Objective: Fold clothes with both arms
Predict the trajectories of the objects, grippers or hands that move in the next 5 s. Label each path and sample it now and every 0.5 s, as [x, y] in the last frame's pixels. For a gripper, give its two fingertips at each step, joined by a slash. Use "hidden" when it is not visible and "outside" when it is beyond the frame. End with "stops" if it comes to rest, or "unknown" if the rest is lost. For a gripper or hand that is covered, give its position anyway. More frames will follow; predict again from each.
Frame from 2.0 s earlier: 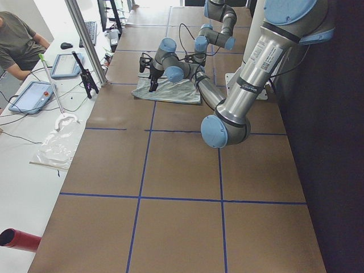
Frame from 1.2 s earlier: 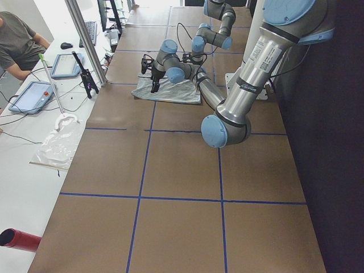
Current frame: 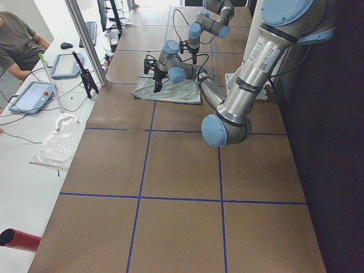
robot's right gripper: [194, 65]/[193, 55] [186, 73]/[184, 64] [184, 76]/[183, 67] [185, 76]/[184, 66] [184, 72]/[183, 62] [182, 64]/[181, 54] [175, 62]/[173, 53] [160, 70]/[159, 61] [159, 74]/[158, 67] [162, 76]/[161, 70] [164, 77]/[163, 73]

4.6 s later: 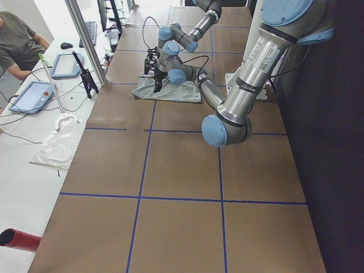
robot's right gripper: [162, 76]/[161, 71] [164, 77]/[163, 74] [164, 77]/[164, 75] [164, 76]/[163, 74] [163, 76]/[163, 74] [163, 75]/[163, 75] [163, 73]/[163, 73] [167, 69]/[167, 69] [167, 65]/[167, 65] [165, 63]/[164, 62] [160, 62]/[157, 54]

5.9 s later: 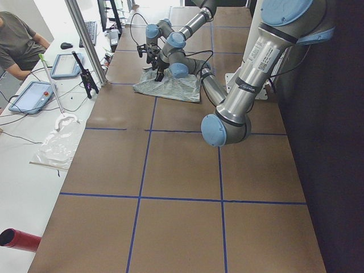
robot's left gripper: [156, 81]/[157, 68] [156, 80]/[157, 67] [156, 79]/[157, 67] [158, 80]/[158, 67] [175, 92]/[171, 80] [195, 99]/[189, 90] [198, 102]/[191, 94] [198, 103]/[192, 95] [198, 102]/[192, 95] [199, 103]/[193, 95] [199, 103]/[196, 99]
robot's right gripper: [154, 70]/[151, 62] [155, 70]/[152, 61] [152, 64]/[149, 55] [149, 56]/[146, 48] [161, 51]/[159, 45] [169, 52]/[170, 47] stops

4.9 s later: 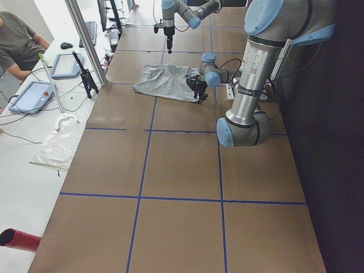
robot's left gripper: [199, 103]/[195, 97] [199, 102]/[198, 101] [199, 98]/[199, 98] [200, 95]/[200, 95] stops
robot's right gripper: [170, 54]/[171, 48] [170, 54]/[171, 48] [170, 54]/[171, 48] [175, 60]/[179, 54] [188, 71]/[196, 67] [195, 75]/[204, 71] [196, 76]/[204, 71] [195, 77]/[203, 72] [195, 77]/[203, 72] [196, 77]/[202, 74] [197, 77]/[201, 75]

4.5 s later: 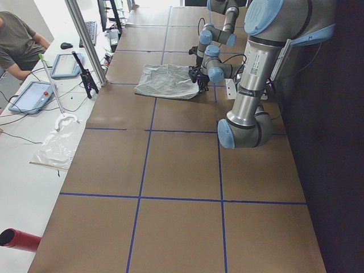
striped shirt: [170, 82] [170, 82] [170, 82] [171, 82] [177, 82] [182, 83] [179, 84] [174, 86] [170, 87] [167, 87] [165, 86]
robot's left gripper: [200, 93]/[200, 93] [200, 93]/[199, 93] [200, 93]/[199, 93] [200, 90]/[200, 90] [214, 81]/[213, 81] [220, 77]/[220, 76] [203, 75]/[203, 75] [181, 80]/[181, 79] [175, 85]/[175, 85] [156, 89]/[154, 86] [135, 97]/[128, 86]
robot's right gripper: [196, 77]/[202, 74] [197, 77]/[201, 75] [198, 76]/[199, 76] [198, 76]/[198, 75] [202, 71]/[203, 71] [206, 69]/[206, 69] [191, 64]/[192, 64] [169, 70]/[169, 69] [162, 72]/[163, 72] [153, 72]/[154, 72] [138, 65]/[144, 60]

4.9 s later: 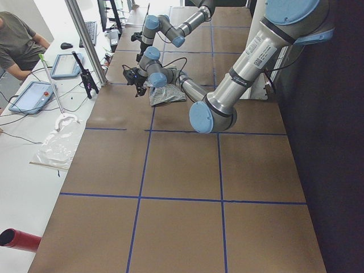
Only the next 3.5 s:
robot's left gripper: [137, 96]/[130, 86] [138, 96]/[133, 84] [144, 99]/[140, 86] [141, 109]/[141, 96] [119, 142]/[129, 128] [129, 179]/[141, 162] [136, 187]/[146, 169] [147, 193]/[155, 174]
robot's right gripper: [140, 66]/[145, 62] [137, 57]/[143, 51] [149, 41]/[152, 37] [157, 31]/[160, 26] [168, 12]/[167, 7] [181, 6]/[180, 2] stops

